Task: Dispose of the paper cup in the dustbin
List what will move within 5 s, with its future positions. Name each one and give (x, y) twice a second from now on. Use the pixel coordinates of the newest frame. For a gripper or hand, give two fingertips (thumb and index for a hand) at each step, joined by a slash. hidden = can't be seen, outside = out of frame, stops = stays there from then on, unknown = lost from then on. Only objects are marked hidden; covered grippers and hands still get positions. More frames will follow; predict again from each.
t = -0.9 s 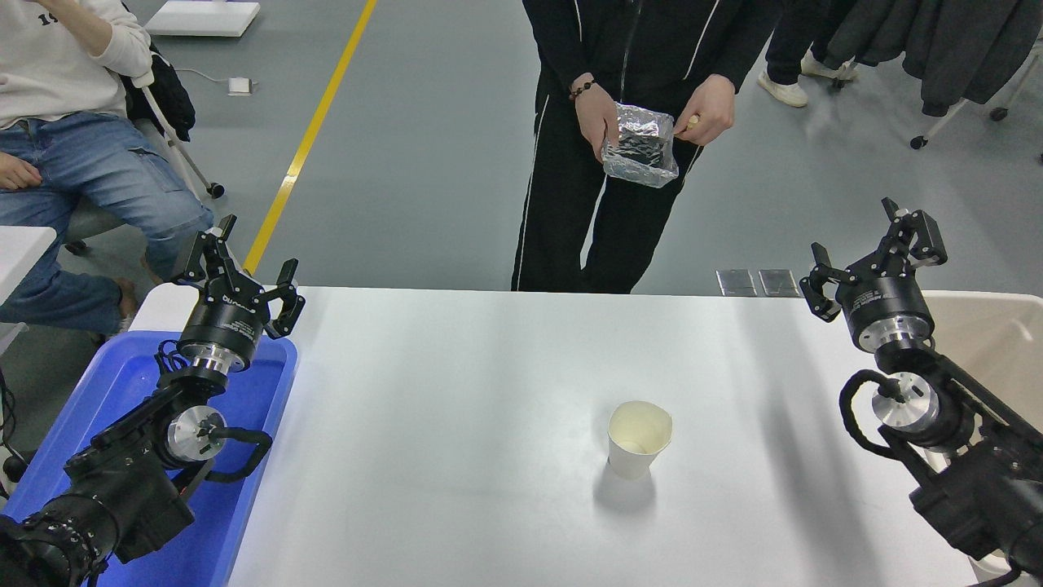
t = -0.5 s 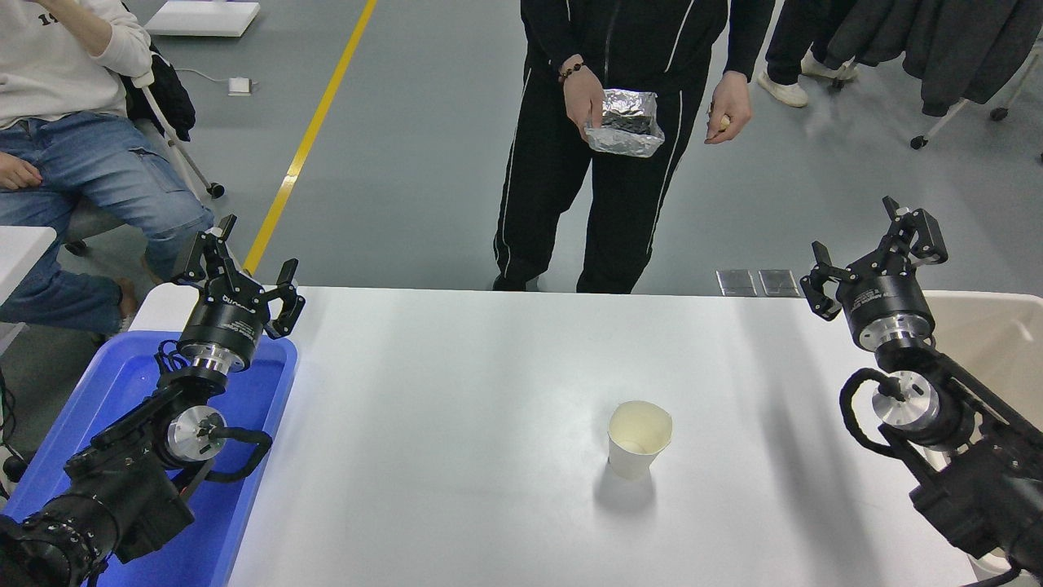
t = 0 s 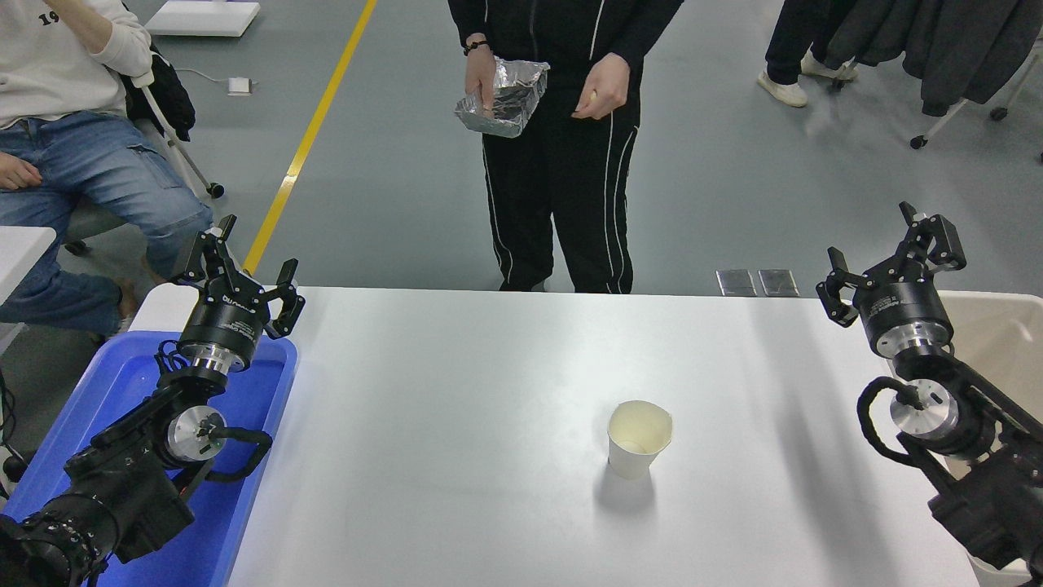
white paper cup: (637, 439) (637, 439) (637, 439) (637, 439) (637, 439) (637, 439) (637, 439) (637, 423) (633, 388) (668, 289) (746, 184)
aluminium foil tray: (502, 96) (499, 91) (507, 94) (522, 103) (498, 95) (447, 74) (459, 71) (467, 83) (469, 90) stops
left hand of person in black: (491, 96)/(486, 114) (486, 83)/(476, 95) (494, 78)/(484, 87) (497, 86)/(490, 106) (471, 80)/(463, 101) (431, 61)/(415, 73) (443, 57)/(426, 75) (450, 69)/(435, 82) (453, 77)/(439, 87) (458, 73)/(446, 91) (461, 72)/(448, 85)
right hand of person in black: (577, 111)/(579, 117) (550, 88)/(553, 96) (540, 83)/(546, 111) (548, 92)/(557, 118) (522, 84)/(531, 106) (480, 62)/(483, 81) (494, 61)/(495, 81) (495, 65)/(506, 84) (501, 72)/(512, 89) stops
robot's right gripper: (910, 201)/(843, 242) (933, 204)/(864, 245) (979, 177)/(917, 229) (797, 190)/(811, 236) (676, 367)/(719, 362) (630, 407)/(681, 395) (630, 419)/(663, 411) (648, 419)/(648, 419) (642, 400)/(642, 400) (673, 291)/(673, 291) (751, 182)/(751, 182)

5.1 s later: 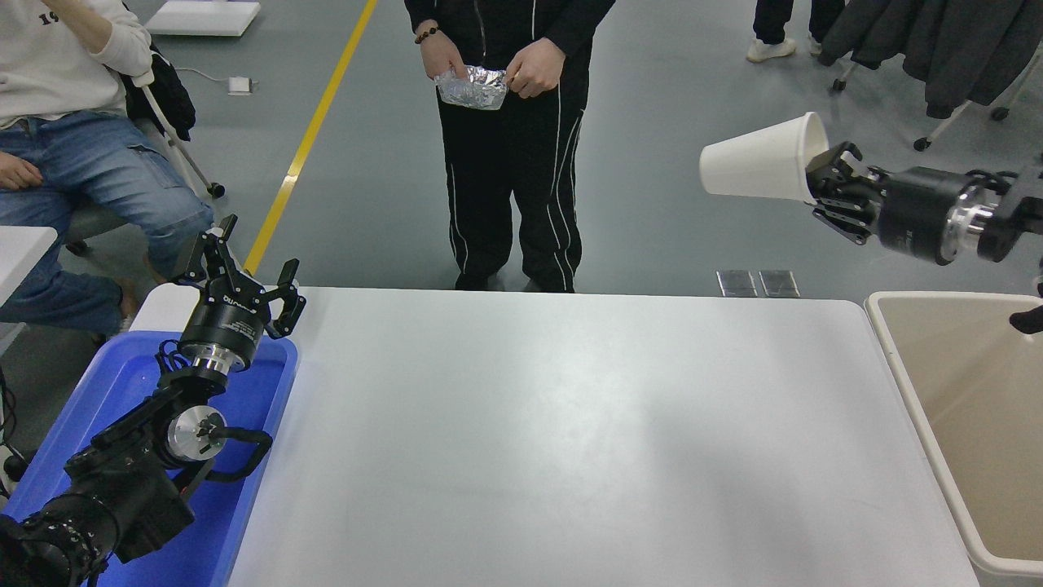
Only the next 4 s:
white paper cup: (768, 160) (956, 164) hidden (1028, 393) (1019, 404) hidden hidden hidden hidden
aluminium foil tray: (473, 88) (473, 87) (470, 85) (467, 85) (470, 86) (474, 85) (488, 88) (538, 99) (596, 111)
left hand of person in black: (461, 72)/(448, 83) (457, 71)/(444, 87) (453, 70)/(438, 88) (450, 70)/(434, 88) (453, 72)/(437, 88) (455, 72)/(442, 87) (467, 76)/(455, 92) (507, 89)/(504, 113) (557, 101)/(556, 127)
right hand of person in black: (508, 73)/(512, 88) (508, 73)/(513, 88) (506, 72)/(510, 87) (502, 72)/(506, 86) (504, 72)/(509, 86) (506, 72)/(512, 86) (517, 74)/(526, 89) (559, 85)/(571, 101) (611, 95)/(623, 106)
robot's right gripper: (780, 168)/(780, 168) (1013, 152)/(1013, 152) outside outside (1036, 390)/outside (1008, 380)/(1038, 442) (974, 227)/(965, 292) (987, 124)/(941, 192) (993, 107)/(914, 162)

